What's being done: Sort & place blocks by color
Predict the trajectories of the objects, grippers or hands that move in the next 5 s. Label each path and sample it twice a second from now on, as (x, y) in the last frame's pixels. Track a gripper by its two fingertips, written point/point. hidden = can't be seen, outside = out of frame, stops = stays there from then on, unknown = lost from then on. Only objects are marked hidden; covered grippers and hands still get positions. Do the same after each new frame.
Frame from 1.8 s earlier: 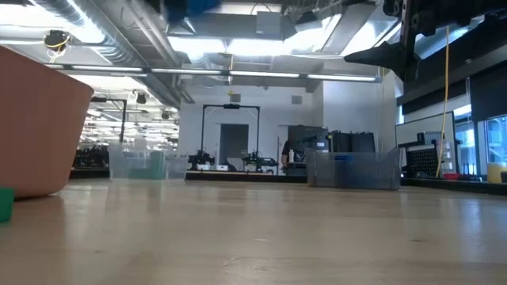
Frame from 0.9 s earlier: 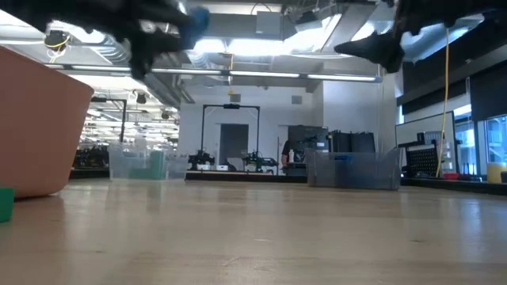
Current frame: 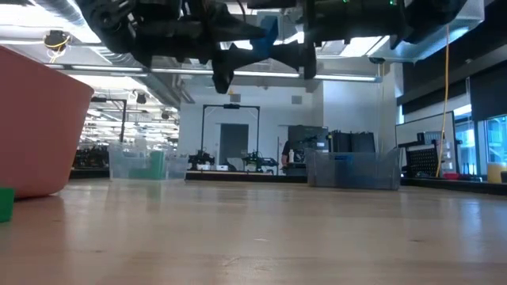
blue toy block: (265, 36) (262, 35) (310, 68) (350, 104) (358, 149) (356, 174) stops
robot's left gripper: (267, 53)/(266, 37) (266, 44)/(264, 29) (249, 48)/(243, 15) (211, 34)/(214, 14) (209, 40)/(213, 19) (208, 39)/(211, 17) (208, 39)/(211, 16) (217, 47)/(212, 9) (101, 17)/outside outside outside
robot's right gripper: (249, 8)/(257, 50) (252, 23)/(255, 39) (285, 43)/(288, 54) (342, 107)/(349, 110) (344, 140)/(353, 143) (334, 121)/(355, 130) (309, 46)/(317, 71) (308, 45)/(317, 69) (309, 49)/(318, 72) (314, 64)/(326, 86) (314, 66)/(327, 86)

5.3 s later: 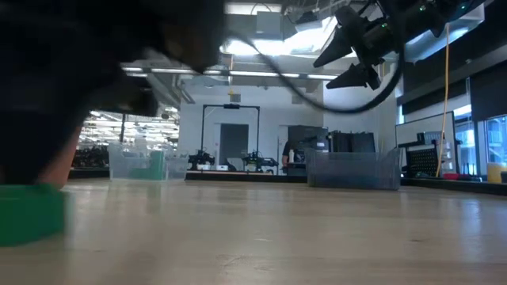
green toy block: (22, 215) (212, 194) (222, 188) (222, 188) (222, 188) (222, 188) (222, 188) (224, 142) (212, 44) (185, 58) (156, 112)
robot's left gripper: (15, 192)/(15, 192) (237, 179)/(237, 179) (241, 127)/(241, 127) (231, 131)/(242, 126) (206, 167)/(219, 163) (193, 192)/(201, 198) (207, 190)/(212, 196) (211, 151)/(214, 151) (211, 58)/(214, 52) (190, 62)/(195, 55) (148, 124)/(155, 122)
robot's right gripper: (314, 66)/(327, 86) (314, 66)/(327, 86) (314, 66)/(327, 86) (314, 66)/(327, 86) (314, 66)/(327, 86) (314, 66)/(327, 86) (314, 66)/(327, 86) (318, 73)/(332, 93) (317, 69)/(330, 90) (297, 41)/(305, 66) (274, 62)/(287, 87)

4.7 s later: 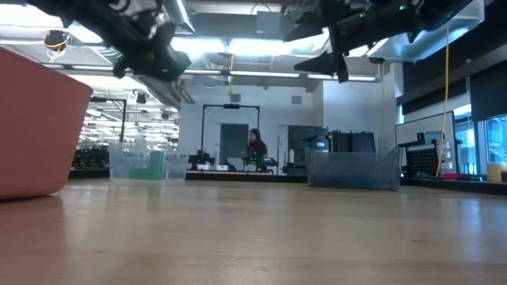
green toy block: (174, 63) (144, 144) (137, 169) stops
robot's left gripper: (175, 76)/(181, 72) (139, 145)/(147, 144) (132, 150)/(149, 149) (169, 90)/(181, 77) (180, 25)/outside (174, 17)/(173, 4) (158, 9)/(158, 9) (142, 19)/(142, 19) (139, 48)/(139, 48) (138, 73)/(138, 73) (134, 73)/(134, 73)
robot's right gripper: (285, 39)/(295, 65) (272, 66)/(285, 92) (272, 63)/(284, 90) (274, 43)/(284, 71) (286, 8)/(290, 39) outside/(288, 24) (289, 9)/(289, 11) (289, 10)/(289, 10) (294, 3)/(294, 3) outside outside

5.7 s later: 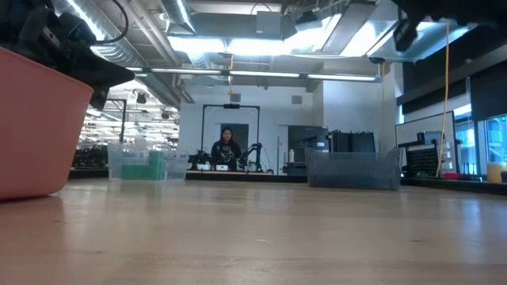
robot's right gripper: outside (409, 9)/(409, 9) (402, 56)/(402, 56) (401, 75)/(401, 75) stops

